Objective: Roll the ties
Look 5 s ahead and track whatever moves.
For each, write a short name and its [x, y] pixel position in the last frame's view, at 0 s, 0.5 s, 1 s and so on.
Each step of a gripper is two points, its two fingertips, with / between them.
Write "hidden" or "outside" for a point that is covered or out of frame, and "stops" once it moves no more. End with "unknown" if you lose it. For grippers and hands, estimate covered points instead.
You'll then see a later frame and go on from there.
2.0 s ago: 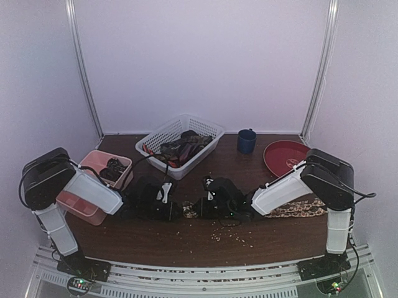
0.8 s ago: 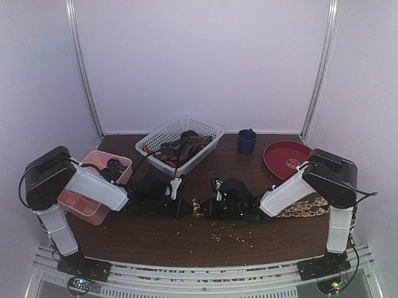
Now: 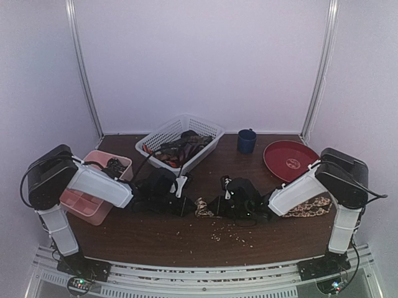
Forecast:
left gripper: [198, 209]/[198, 206] [203, 207]/[203, 204] [204, 209]/[204, 206] [201, 209]/[201, 206] [195, 209]/[195, 206] [192, 212]/[192, 208] [197, 212]/[197, 208] [200, 210]/[200, 207] [196, 210]/[204, 203] [193, 217]/[202, 205] [193, 217]/[202, 206]

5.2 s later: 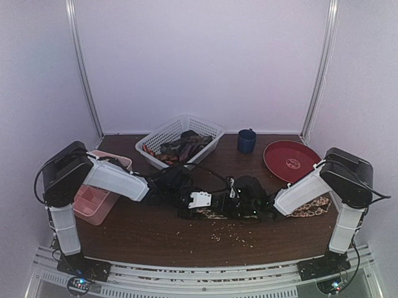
left gripper: [193, 217]/[201, 206] [192, 217]/[201, 206] [191, 216]/[200, 206] [185, 211]/[199, 202] [185, 209]/[204, 196] [184, 218]/[202, 207] [184, 219]/[201, 208] [180, 219]/[195, 207] [178, 221]/[191, 209] [180, 222]/[192, 210] [182, 222]/[196, 210]

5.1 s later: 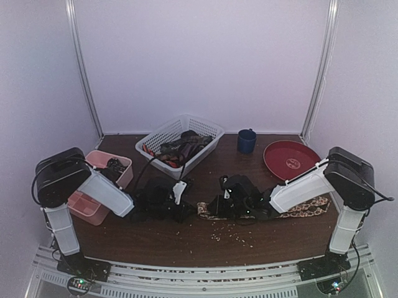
left gripper: [183, 222]/[197, 210] [187, 219]/[204, 207] [194, 217]/[212, 205] [202, 218]/[221, 205] [207, 217]/[225, 206] [209, 216]/[224, 208] [208, 220]/[219, 215] [207, 221]/[219, 214] [207, 221]/[219, 214] [202, 221]/[214, 215] [188, 223]/[203, 216]
right gripper: [207, 209]/[207, 206] [213, 210]/[213, 207] [221, 208]/[221, 205] [225, 205]/[225, 202] [225, 206]/[225, 203] [224, 208]/[224, 205] [220, 210]/[220, 207] [220, 210]/[220, 207] [221, 210]/[221, 207] [220, 211]/[220, 208] [216, 212]/[216, 209]

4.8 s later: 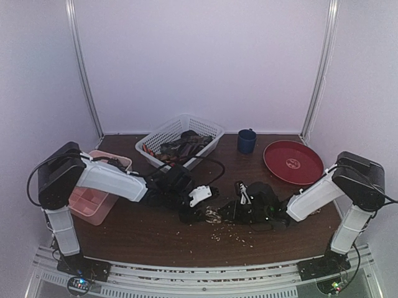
left gripper: [193, 222]/[206, 215] [179, 226]/[196, 217] [184, 222]/[203, 209] [192, 220]/[211, 208] [193, 221]/[212, 209] [191, 220]/[209, 209] [187, 221]/[201, 209] [189, 223]/[202, 211] [191, 222]/[205, 211] [194, 219]/[211, 207] [200, 217]/[217, 206]
right gripper: [217, 213]/[217, 210] [214, 211]/[214, 208] [213, 210]/[213, 207] [213, 210]/[213, 207] [214, 211]/[214, 208] [215, 211]/[215, 208] [215, 211]/[215, 208] [215, 211]/[215, 208] [217, 212]/[217, 209] [221, 213]/[221, 210] [227, 212]/[227, 209]

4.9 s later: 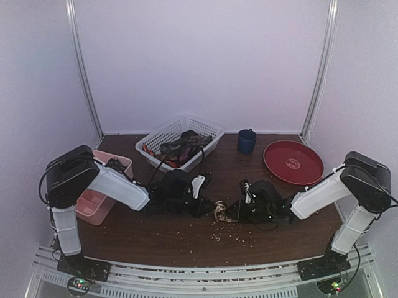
leopard-patterned tie: [266, 212] [267, 212] [268, 212] [268, 212] [268, 212] [268, 212] [268, 212] [268, 212] [264, 212] [250, 216] [250, 216]
left gripper: [199, 217]/[216, 206] [204, 216]/[220, 205] [210, 214]/[226, 204] [209, 215]/[226, 205] [208, 215]/[225, 206] [209, 215]/[226, 206] [213, 216]/[228, 206] [214, 216]/[229, 206] [199, 217]/[216, 206] [175, 228]/[187, 218] [184, 230]/[199, 220]
right gripper: [226, 213]/[226, 210] [233, 209]/[233, 206] [235, 204]/[235, 201] [236, 210]/[236, 207] [232, 211]/[232, 207] [233, 210]/[233, 206] [233, 208]/[233, 204] [232, 207]/[232, 204] [227, 211]/[227, 208] [211, 217]/[211, 214] [213, 215]/[213, 212]

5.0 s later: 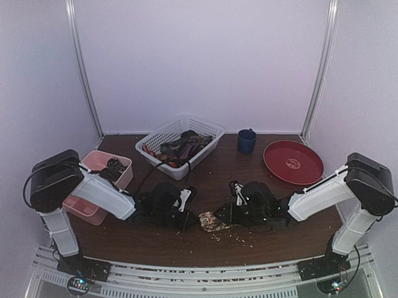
leopard-patterned tie: [250, 216] [250, 216] [252, 216] [253, 215] [256, 215] [258, 214] [259, 214] [258, 213] [253, 214] [240, 219] [241, 219]
left gripper: [185, 230]/[200, 220] [186, 230]/[201, 220] [191, 231]/[204, 219] [196, 232]/[208, 218] [201, 229]/[214, 216] [206, 226]/[221, 214] [210, 225]/[225, 212] [209, 223]/[223, 211] [190, 215]/[202, 202] [176, 234]/[189, 221] [187, 240]/[202, 228]
right gripper: [213, 215]/[213, 212] [215, 217]/[215, 214] [217, 217]/[217, 213] [220, 216]/[220, 212] [227, 212]/[227, 209] [235, 208]/[235, 205] [237, 205]/[237, 202] [233, 211]/[233, 208] [225, 215]/[225, 212] [211, 220]/[211, 217] [215, 221]/[215, 218]

